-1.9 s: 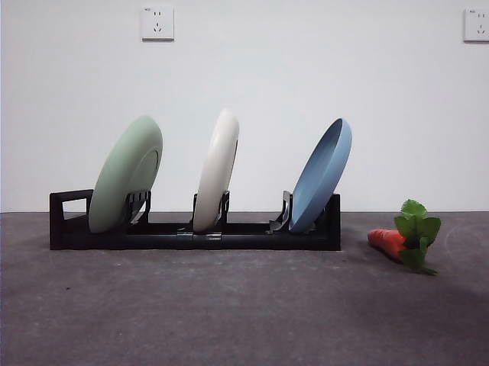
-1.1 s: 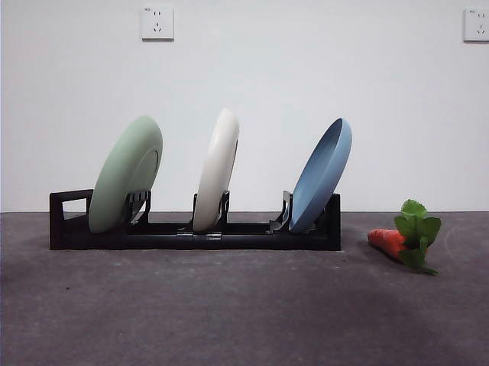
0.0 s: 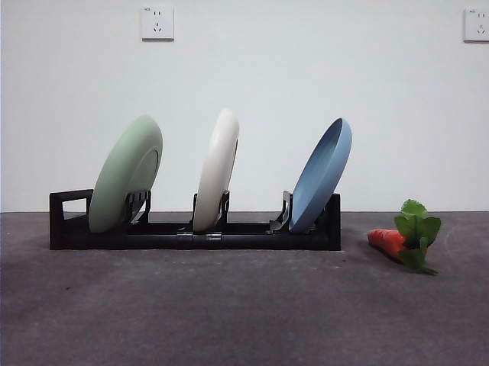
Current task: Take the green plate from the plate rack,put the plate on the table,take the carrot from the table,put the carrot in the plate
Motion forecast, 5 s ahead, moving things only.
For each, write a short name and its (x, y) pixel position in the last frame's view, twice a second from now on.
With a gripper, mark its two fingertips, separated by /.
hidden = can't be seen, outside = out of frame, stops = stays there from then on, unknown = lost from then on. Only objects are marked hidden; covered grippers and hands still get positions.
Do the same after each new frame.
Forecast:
green plate: (126, 174) (126, 174) (126, 174) (126, 174) (128, 152) (124, 62) (148, 54) (225, 202) (233, 261) (235, 281) (235, 281)
left gripper: outside outside (106, 119)/(152, 104) (123, 143)/(147, 141) (130, 126)/(146, 129) outside (150, 9)/(161, 16) (235, 194)/(238, 210) (243, 266)/(248, 288) (238, 296)/(248, 354) outside

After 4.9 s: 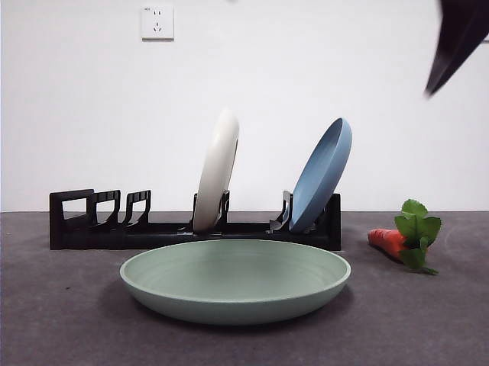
orange carrot with green leaves: (406, 239) (406, 239) (409, 238) (416, 185) (338, 114) (285, 234) (262, 263) stops
right gripper: (428, 95)/(487, 103) (394, 184)/(458, 189) (380, 243)/(431, 242) (389, 198)/(419, 193) (299, 131)/(335, 130) (254, 253)/(286, 247) (229, 205)/(296, 216) (426, 96)/(454, 115) outside outside outside

